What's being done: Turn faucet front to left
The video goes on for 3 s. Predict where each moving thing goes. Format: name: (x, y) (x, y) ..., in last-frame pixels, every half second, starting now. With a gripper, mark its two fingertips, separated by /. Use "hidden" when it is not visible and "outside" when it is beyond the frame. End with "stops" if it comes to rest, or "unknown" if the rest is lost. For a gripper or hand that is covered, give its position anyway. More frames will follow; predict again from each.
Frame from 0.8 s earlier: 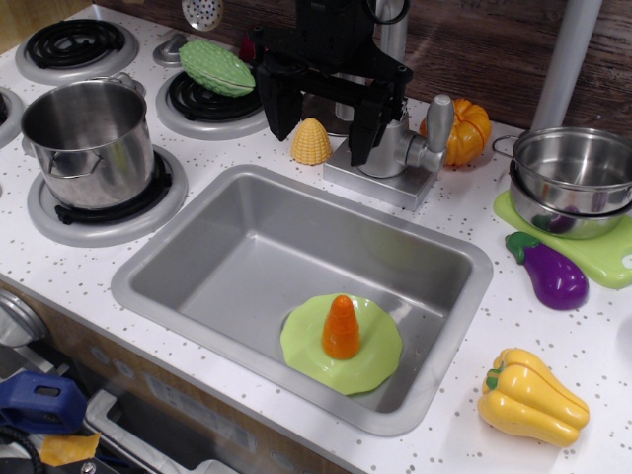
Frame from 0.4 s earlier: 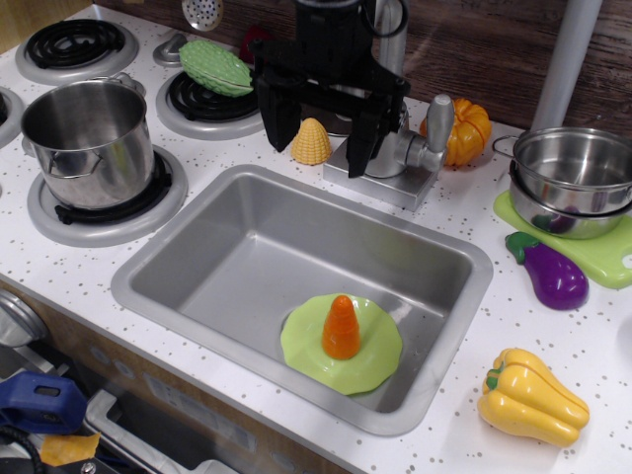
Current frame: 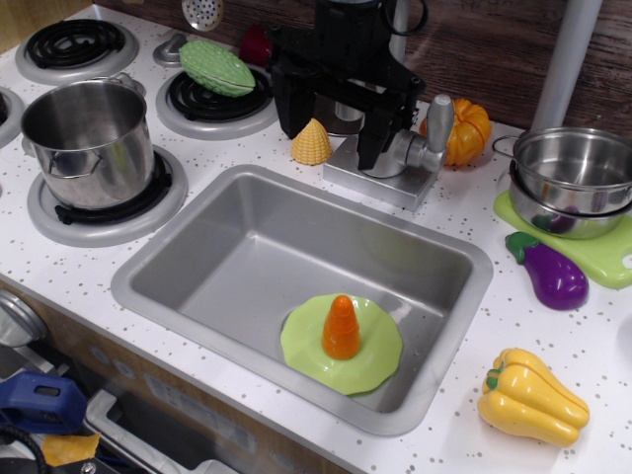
gray curved faucet spout: (375, 45) (374, 45) (371, 43) (357, 35) (355, 33) stops
black robot gripper: (291, 138)/(365, 169) (289, 110)/(363, 138) (288, 108)/(359, 133) (280, 94)/(315, 106) (270, 82)/(299, 95) (259, 70)/(283, 84) (253, 62)/(274, 77)

